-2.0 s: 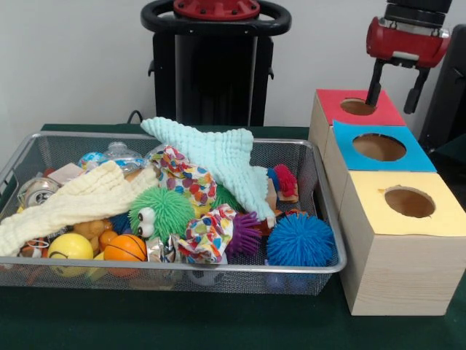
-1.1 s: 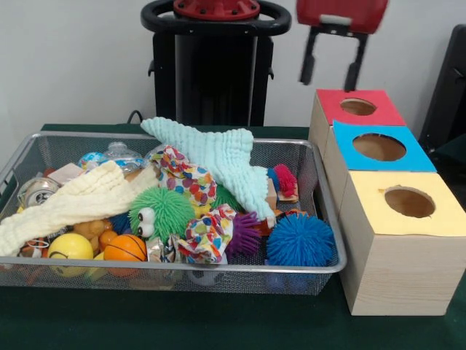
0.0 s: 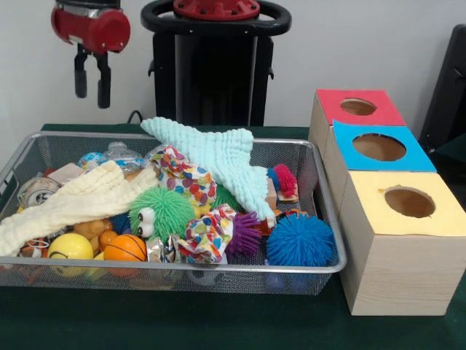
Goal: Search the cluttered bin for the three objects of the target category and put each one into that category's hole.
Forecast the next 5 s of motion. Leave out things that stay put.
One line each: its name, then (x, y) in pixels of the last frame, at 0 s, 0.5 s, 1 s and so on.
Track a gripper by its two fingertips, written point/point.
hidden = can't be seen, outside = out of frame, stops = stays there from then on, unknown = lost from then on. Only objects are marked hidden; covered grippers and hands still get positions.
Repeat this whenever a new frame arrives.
gripper: (97, 105)/(79, 97) (103, 120)/(83, 114) (144, 127)/(121, 124) (169, 127)/(145, 125) (192, 133)/(167, 133) (204, 143)/(180, 144) (208, 147)/(185, 148) (200, 145)/(177, 146) (191, 137)/(168, 137) (173, 139)/(149, 139) (171, 138)/(146, 137)

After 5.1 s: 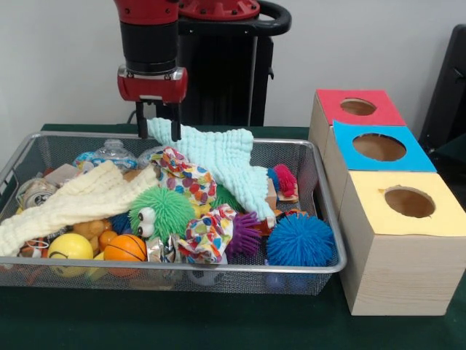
crumpled polka-dot paper: (184, 176) (185, 178) (185, 178) (183, 177) (183, 176) (185, 176) (176, 170) stops
gripper: (170, 140)/(145, 139) (164, 153)/(140, 152) (153, 171)/(129, 169) (150, 177)/(126, 176) (151, 179)/(127, 178) (146, 175)/(121, 174) (133, 168)/(106, 165) (115, 168)/(90, 165) (117, 176)/(94, 175) (116, 173)/(93, 172) (121, 149)/(97, 148)

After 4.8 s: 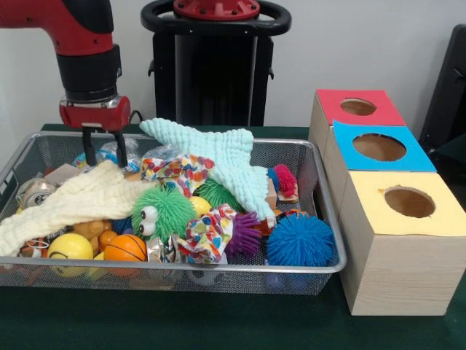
clear plastic bottle with blue label: (118, 155) (121, 157) (122, 157) (119, 157) (109, 157) (100, 155) stops
gripper: (118, 163)/(95, 162) (122, 142)/(99, 142) (127, 137)/(103, 137) (148, 145)/(125, 146) (150, 148)/(128, 149) (127, 142)/(105, 143) (105, 135)/(83, 134) (107, 133)/(84, 133) (112, 138)/(89, 138) (116, 142)/(93, 143) (112, 142)/(90, 143)

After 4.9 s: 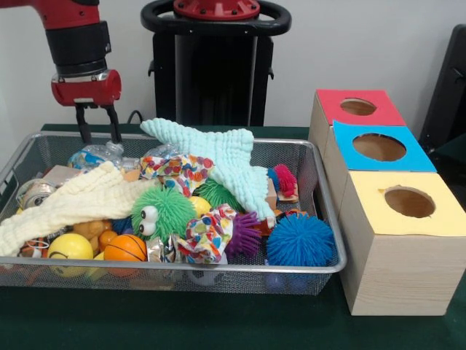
gripper: (113, 142)/(90, 143) (110, 142)/(88, 143) (112, 144)/(90, 145) (106, 152)/(84, 154) (103, 155)/(80, 157) (103, 155)/(80, 157) (102, 155)/(79, 157) (94, 154)/(72, 156) (90, 154)/(67, 156) stops

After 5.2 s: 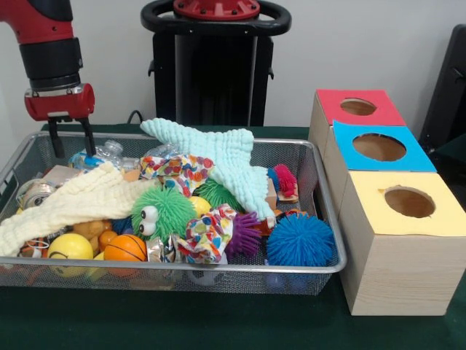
clear plastic bottle with blue label: (100, 156) (104, 156) (105, 156) (107, 157) (126, 161) (133, 162) stops
gripper: (87, 156)/(64, 158) (91, 157)/(68, 159) (92, 157)/(68, 160) (97, 160)/(82, 162) (101, 165)/(101, 165) (115, 168)/(115, 168) (124, 168)/(124, 168) (115, 150)/(115, 150) (109, 135)/(109, 135) (125, 132)/(95, 134) (145, 147)/(117, 152)

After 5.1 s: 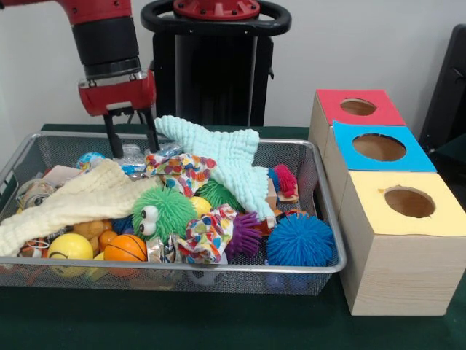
gripper: (149, 151)/(121, 156) (164, 163)/(141, 169) (151, 146)/(130, 152) (136, 120)/(112, 129) (147, 110)/(121, 121) (137, 108)/(112, 119) (114, 108)/(91, 119) (113, 109)/(89, 121) (117, 111)/(94, 123) (124, 113)/(102, 126) (126, 117)/(103, 129)

